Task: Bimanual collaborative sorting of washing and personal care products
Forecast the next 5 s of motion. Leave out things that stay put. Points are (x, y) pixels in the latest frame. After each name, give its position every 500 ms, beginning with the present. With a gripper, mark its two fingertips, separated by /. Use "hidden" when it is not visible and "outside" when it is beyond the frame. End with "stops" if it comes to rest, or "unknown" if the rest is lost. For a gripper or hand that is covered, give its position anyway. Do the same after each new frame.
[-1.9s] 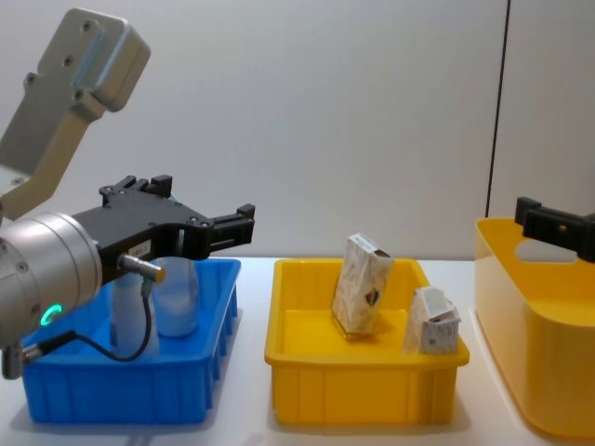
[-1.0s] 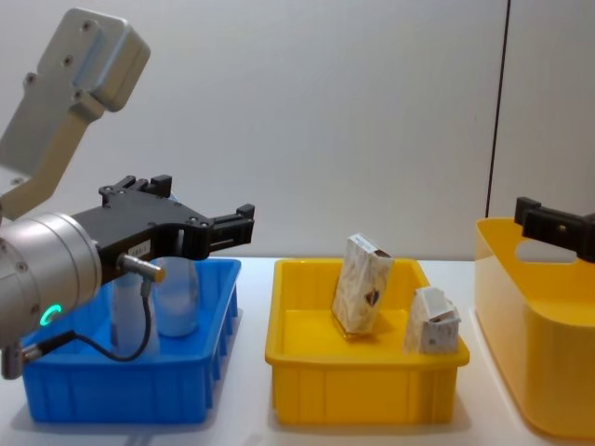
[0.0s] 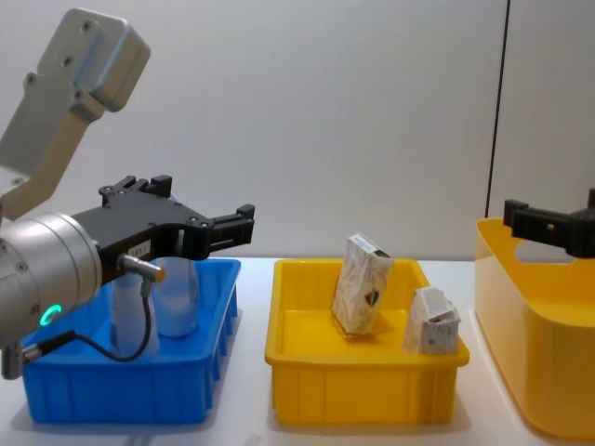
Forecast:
white patterned carton: (430, 334) (430, 334) (430, 334) (430, 334) (430, 334) (430, 334) (427, 334) (417, 332) (410, 322) (414, 277) (430, 213)
right gripper: (509, 214)/(593, 203) (473, 236)/(555, 226) (440, 259)/(516, 252) (417, 284)/(474, 278) (397, 302)/(434, 295) (384, 311)/(419, 302) (384, 315)/(417, 305) (390, 313)/(419, 304) (392, 300)/(419, 294) (398, 245)/(419, 236) (417, 177)/(435, 167)

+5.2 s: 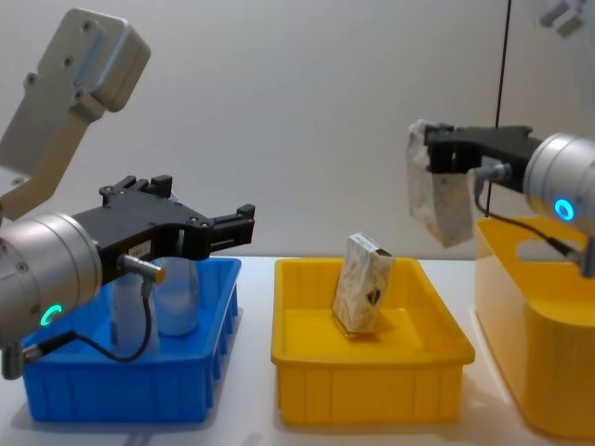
white patterned carton: (440, 182) (522, 175) (583, 227) hidden hidden hidden hidden hidden hidden hidden hidden
left gripper: (165, 184)/(249, 223) (165, 184)/(249, 223) (165, 184)/(249, 223) (165, 184)/(249, 223) (163, 183)/(248, 222) (133, 190)/(220, 227) (99, 210)/(185, 240) (86, 233)/(170, 257) (94, 253)/(173, 275) (102, 267)/(170, 289) (111, 271)/(163, 289)
right gripper: (429, 147)/(445, 136) (509, 136)/(527, 126) (572, 178)/(584, 171) (580, 199)/(593, 190) (562, 184)/(593, 174) (548, 169)/(593, 157) (545, 164)/(593, 152) stops

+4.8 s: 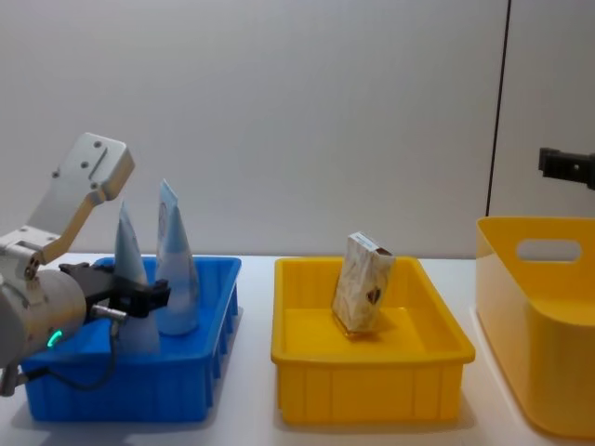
blue and white cleanser tube: (133, 291) (131, 283) (130, 269) (126, 225) (149, 185) (224, 142) (311, 109) (364, 96) (379, 92) (383, 91) (385, 90)
left gripper: (108, 273)/(165, 293) (115, 268)/(160, 283) (120, 256)/(156, 267) (112, 214)/(152, 223) (134, 176)/(173, 184) (208, 135)/(248, 142) (295, 104)/(336, 109) (351, 90)/(389, 94) (368, 86)/(404, 89) (373, 84)/(409, 87) (375, 83)/(411, 86)
right gripper: (543, 161)/(593, 150) (543, 161)/(593, 150) (543, 161)/(593, 150) (543, 161)/(593, 150) (543, 161)/(593, 150) (543, 161)/(593, 150) (543, 161)/(593, 150) (538, 162)/(593, 150) (507, 166)/(579, 152) (450, 170)/(513, 150) (403, 172)/(459, 146)

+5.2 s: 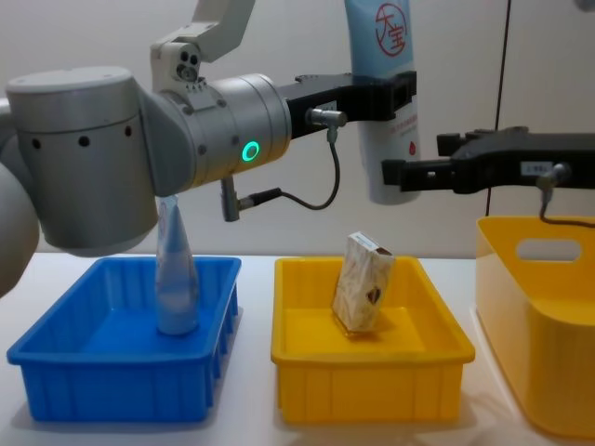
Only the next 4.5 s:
blue and white cleanser tube: (386, 90) (386, 90) (386, 89) (387, 89) (393, 91) (411, 89) (451, 86) (500, 126) (541, 218) (582, 310)
left gripper: (376, 83)/(412, 85) (376, 83)/(412, 85) (376, 82)/(412, 85) (371, 82)/(419, 86) (361, 80)/(431, 87) (355, 79)/(439, 88) stops
right gripper: (386, 173)/(441, 145) (377, 174)/(430, 146) (375, 168)/(417, 145) (378, 157)/(395, 139) (384, 150)/(372, 134) (403, 142)/(375, 130) (445, 136)/(417, 125) (491, 147)/(473, 135) (526, 175)/(528, 162) (561, 203)/(584, 188)

